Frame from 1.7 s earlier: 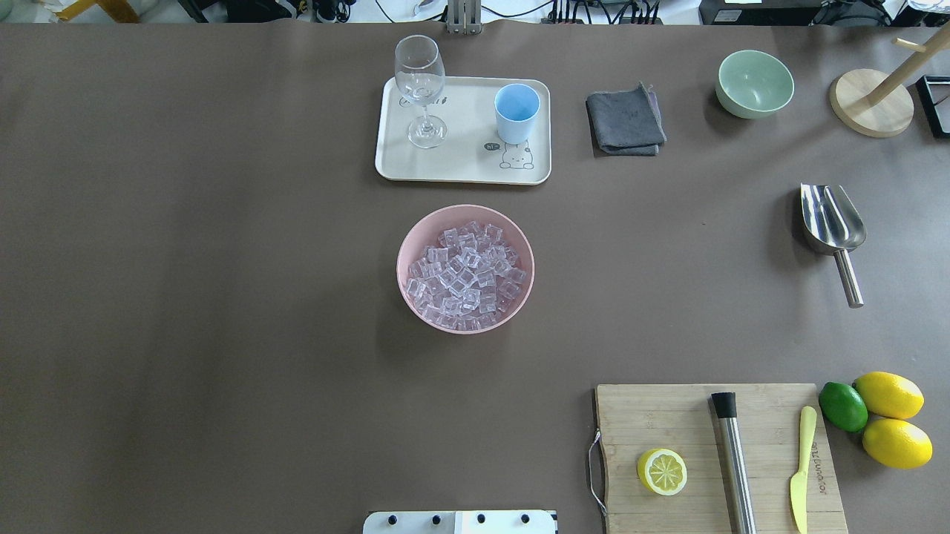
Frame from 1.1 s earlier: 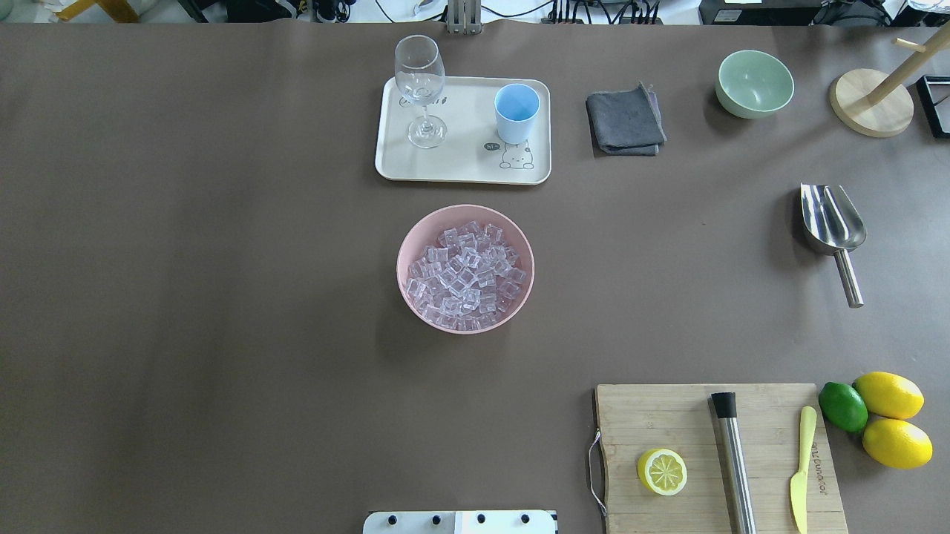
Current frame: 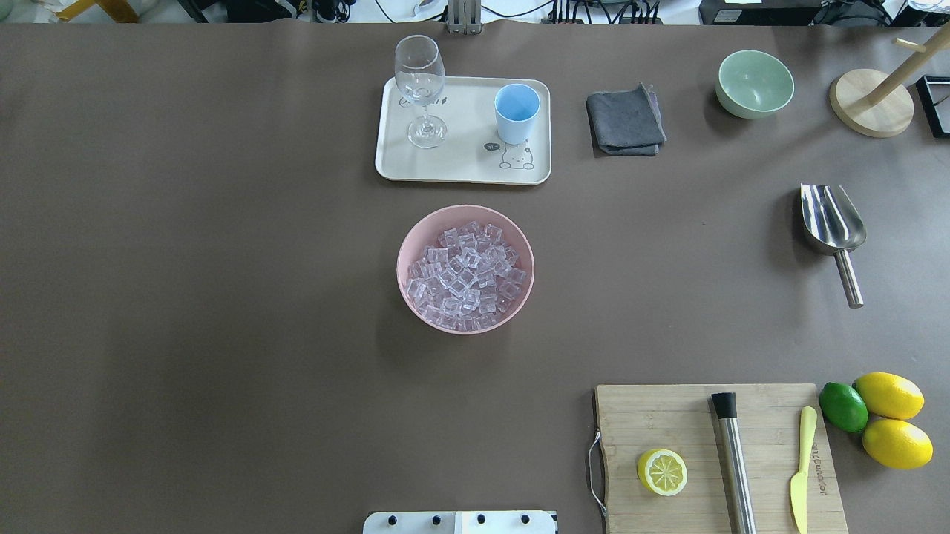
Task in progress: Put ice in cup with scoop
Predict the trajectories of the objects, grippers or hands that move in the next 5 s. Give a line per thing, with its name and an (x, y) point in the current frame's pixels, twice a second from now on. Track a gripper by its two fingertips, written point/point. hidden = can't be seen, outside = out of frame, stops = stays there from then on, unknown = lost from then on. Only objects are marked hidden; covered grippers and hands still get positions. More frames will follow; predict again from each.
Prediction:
metal scoop: (834, 233) (834, 233) (834, 233) (834, 233) (834, 233) (817, 215) (796, 192) (760, 170) (709, 173) (670, 210) (618, 234)
robot's left gripper: outside (84, 191)/(131, 210) (239, 220)/(273, 252) (341, 223)/(371, 265) (352, 222)/(371, 270) (356, 225)/(366, 276) (387, 237)/(392, 287) (409, 253)/(410, 304) (416, 258)/(416, 309) stops
robot's right gripper: outside (877, 239)/(932, 240) (841, 260)/(894, 259) (821, 274)/(873, 273) (823, 286)/(862, 286) (835, 292)/(847, 291) (827, 280)/(840, 279) (787, 234)/(797, 227) (763, 216)/(767, 202) (761, 224)/(760, 208) (707, 220)/(703, 204)

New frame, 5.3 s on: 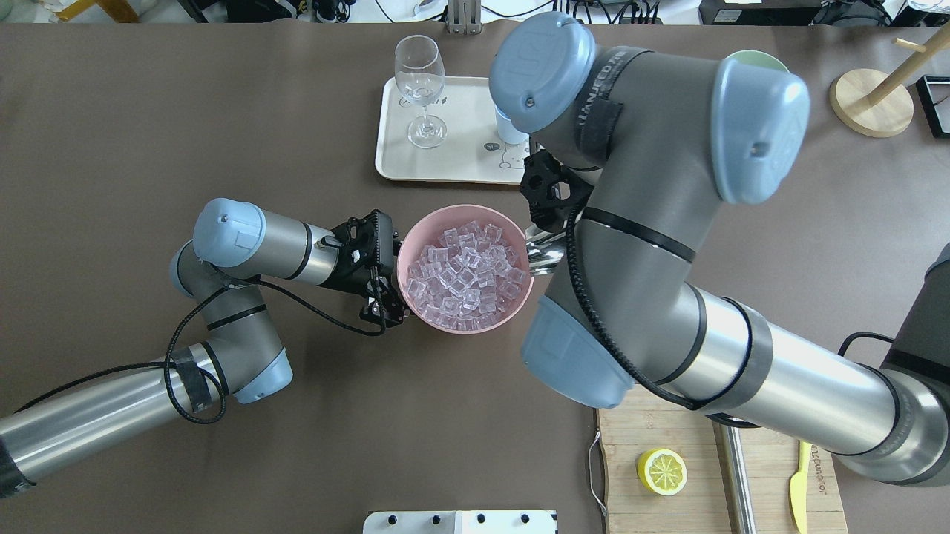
metal scoop: (582, 245) (573, 246) (554, 257) (528, 264) (505, 276) (512, 279) (519, 275) (517, 268) (516, 262) (514, 259) (515, 239)
pink bowl of ice: (465, 268) (467, 268) (469, 268) (469, 268) (470, 269) (482, 274) (488, 265) (479, 267) (478, 266) (468, 270) (468, 269)
small clump of clear ice cubes: (468, 274) (469, 274) hidden hidden hidden (472, 276) (476, 269) (477, 265) (477, 259) (477, 256) (500, 244)
robot's right gripper: (675, 221)/(672, 206) (643, 233)/(640, 220) (623, 242)/(620, 229) (602, 240)/(599, 227) (579, 261)/(576, 248) (597, 276)/(595, 263) (597, 278)/(597, 265) (599, 280)/(600, 267) (594, 281)/(595, 267) (592, 284)/(595, 271) (587, 288)/(591, 274)

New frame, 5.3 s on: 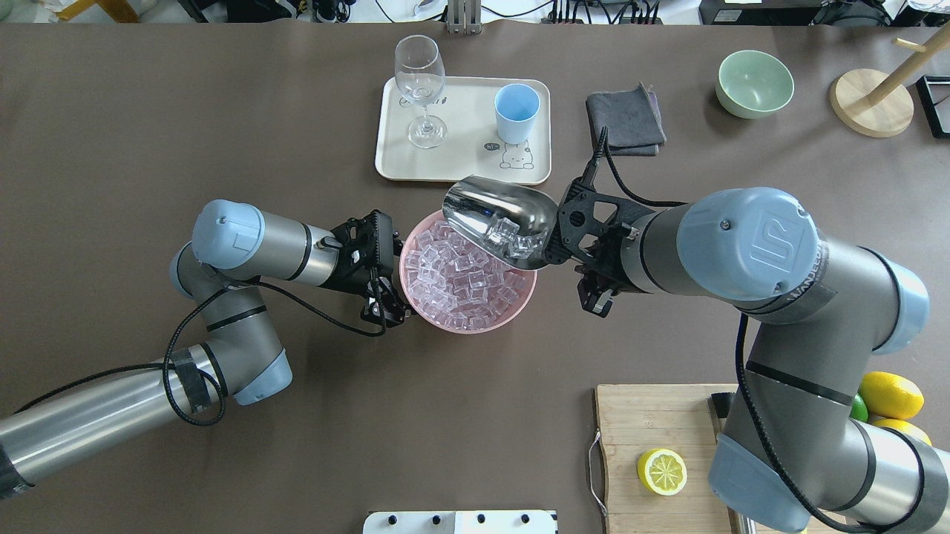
metal scoop: (515, 228) (543, 193) (570, 143) (568, 113) (564, 108) (564, 113) (571, 114) (607, 99) (681, 108) (794, 156) (832, 188)
small clump of clear ice cubes: (512, 237) (548, 209) (563, 153) hidden hidden (537, 107) (521, 105) stops
robot's left gripper: (417, 259)/(419, 310) (389, 247)/(393, 298) (340, 242)/(347, 295) (275, 207)/(292, 259) (198, 187)/(227, 232) (115, 171)/(153, 208) outside outside outside stops
robot's right gripper: (578, 271)/(583, 257) (601, 247)/(607, 234) (615, 207)/(623, 198) (601, 169)/(612, 163) (590, 157)/(601, 151) (597, 160)/(608, 154) (607, 151)/(619, 146) (614, 142)/(627, 136) (709, 154)/(723, 149) (831, 236)/(846, 232) (847, 259)/(861, 257)

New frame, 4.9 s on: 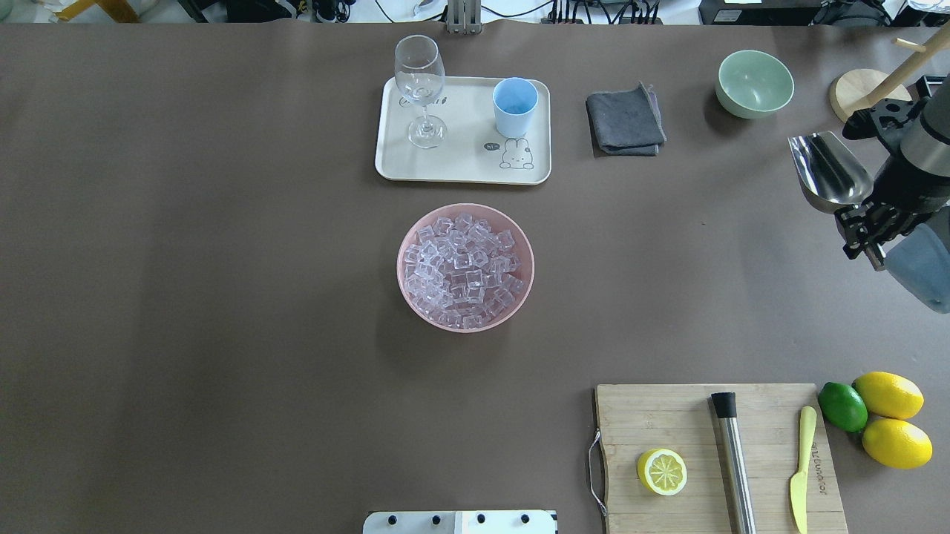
metal scoop: (833, 184) (831, 201) (822, 218) (817, 225) stops
robot's right gripper: (847, 255)/(861, 253) (836, 268)/(849, 267) (822, 280)/(834, 280) (820, 286)/(832, 286) (804, 284)/(837, 285) (812, 242)/(867, 244) (927, 174)/outside outside outside outside outside

